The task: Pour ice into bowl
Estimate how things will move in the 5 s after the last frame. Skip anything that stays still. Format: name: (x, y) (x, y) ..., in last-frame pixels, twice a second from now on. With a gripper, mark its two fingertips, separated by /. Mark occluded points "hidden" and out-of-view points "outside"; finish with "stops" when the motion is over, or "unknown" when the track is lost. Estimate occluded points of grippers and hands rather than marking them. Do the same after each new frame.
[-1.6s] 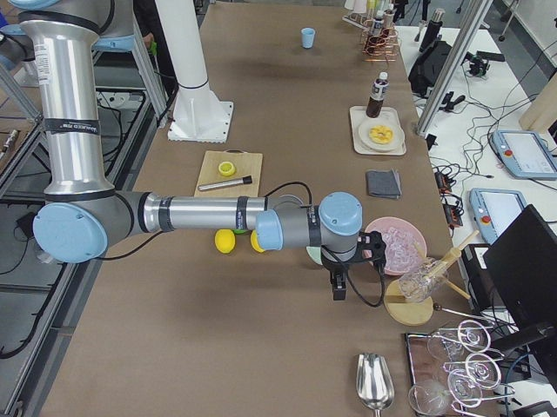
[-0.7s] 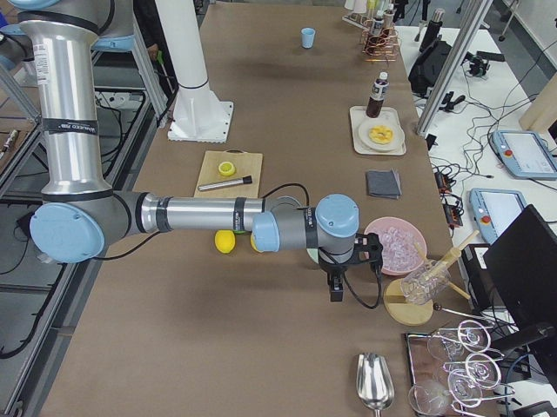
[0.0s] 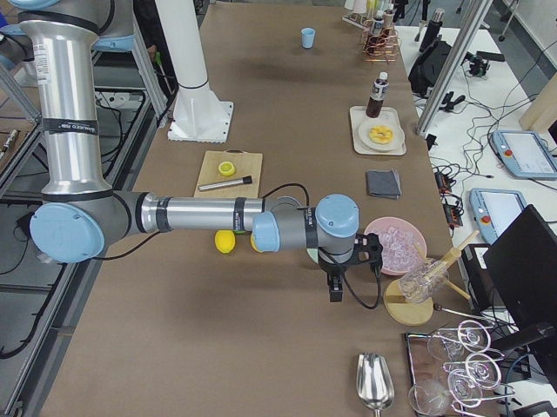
light green bowl: (325, 248) (325, 248) (325, 248) (325, 248) (325, 248) (325, 248) (325, 248) (325, 248) (328, 247) (331, 225) (334, 202)
robot's left gripper: outside outside outside/(328, 3) (317, 4)/(328, 11) (314, 6)/(326, 14) (312, 17)/(325, 25) (305, 27)/(318, 35) (300, 33)/(313, 40) stops
robot's right gripper: (332, 264)/(334, 295) (330, 261)/(332, 292) (332, 251)/(334, 279) (338, 243)/(341, 270) (344, 241)/(349, 266) (343, 252)/(349, 276) (340, 253)/(346, 277) (335, 258)/(337, 271) (333, 263)/(333, 265) (336, 250)/(336, 251) (338, 214)/(338, 215)

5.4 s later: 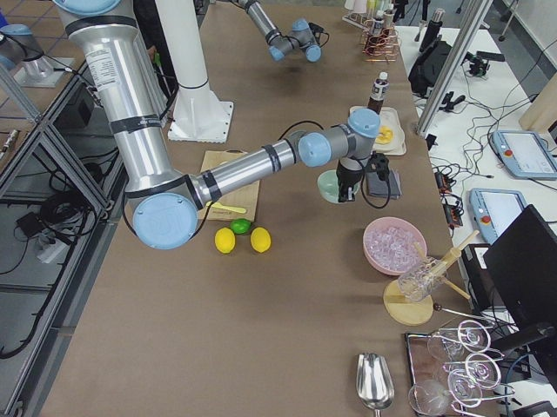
light green bowl: (336, 186) (338, 142) (332, 117) (322, 103) (313, 88) (307, 92) stops
robot's left gripper: (297, 34)/(310, 40) (298, 36)/(311, 41) (302, 39)/(316, 43) (300, 40)/(314, 44) (298, 40)/(312, 44) (297, 37)/(311, 41) (297, 36)/(309, 39) (298, 36)/(309, 39) (307, 35)/(317, 38) (313, 34)/(325, 37) (317, 41)/(329, 44)
robot's right gripper: (344, 186)/(344, 187) (344, 145)/(344, 146) (332, 120)/(332, 120) (324, 101)/(324, 101) (313, 94)/(313, 94) (308, 97)/(308, 98) (305, 104)/(305, 105) (312, 98)/(312, 102) (330, 83)/(331, 95) (354, 115)/(360, 132) (368, 173)/(375, 196)

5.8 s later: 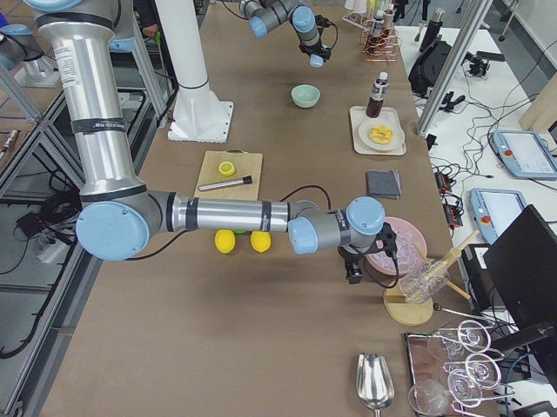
light blue cup: (317, 59) (313, 66) (309, 79) (307, 88) (305, 90) (304, 91) (305, 90) (307, 88) (308, 87) (309, 86) (311, 74)
robot's left gripper: (312, 57)/(324, 60) (308, 67)/(320, 70) (308, 78)/(320, 80) (301, 92)/(314, 94) (299, 96)/(312, 97) (299, 97)/(312, 97) (300, 96)/(313, 95) (300, 96)/(313, 93) (302, 95)/(315, 91) (306, 94)/(319, 88) (310, 90)/(322, 83)
robot's right gripper: (344, 247)/(351, 275) (332, 257)/(335, 286) (333, 267)/(334, 296) (335, 267)/(336, 296) (337, 265)/(338, 294) stops

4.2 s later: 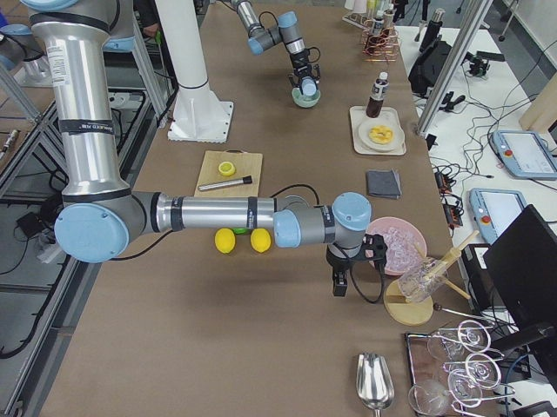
light blue cup: (308, 87) (309, 83) (311, 70) (313, 56) (311, 40) (302, 22) hidden hidden (301, 33) stops
robot's left gripper: (303, 95)/(316, 91) (308, 93)/(321, 86) (310, 86)/(323, 79) (313, 66)/(326, 62) (305, 44)/(317, 43) (293, 22)/(304, 22) (292, 10)/(304, 10) (299, 21)/(309, 21) (295, 33)/(306, 36) (296, 36)/(306, 39) (296, 35)/(310, 39)
robot's right gripper: (336, 263)/(337, 292) (336, 262)/(337, 291) (336, 262)/(337, 291) (336, 261)/(338, 290) (337, 259)/(338, 288) (337, 255)/(338, 283) (338, 246)/(339, 273) stops

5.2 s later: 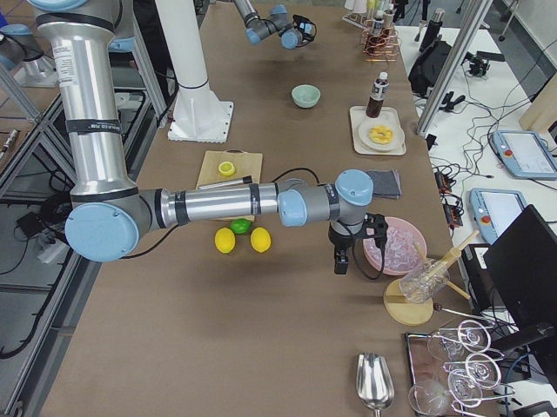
robot's left gripper: (296, 32)/(310, 37) (302, 27)/(316, 33) (315, 7)/(329, 15) outside/(340, 3) outside outside outside outside stops
robot's right gripper: (337, 244)/(338, 271) (337, 243)/(339, 270) (338, 242)/(339, 269) (337, 242)/(338, 269) (337, 242)/(338, 268) (337, 243)/(338, 270) (337, 243)/(338, 270) (337, 242)/(338, 269) (337, 241)/(338, 267) (346, 199)/(344, 221) (341, 144)/(337, 159)

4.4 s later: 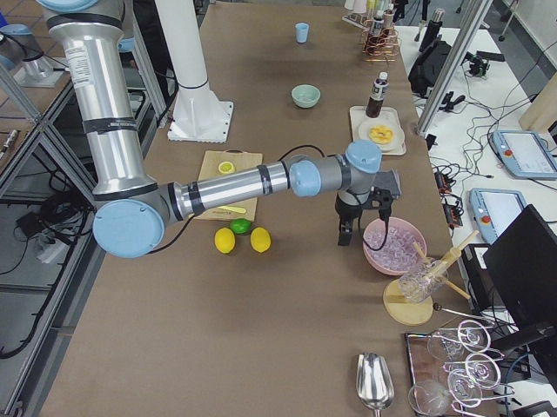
light green bowl: (305, 96) (305, 96) (305, 96) (305, 96) (305, 96) (307, 95) (309, 94) (312, 94) (325, 100) (339, 106) (341, 147)
robot's right gripper: (345, 209)/(343, 232) (343, 152)/(340, 168) (329, 111)/(326, 123) (318, 93)/(317, 105) (308, 93)/(308, 105) (307, 99)/(307, 104) (308, 105)/(308, 108) (312, 102)/(312, 102) (330, 97)/(330, 98) (346, 124)/(346, 125) (350, 171)/(350, 172)

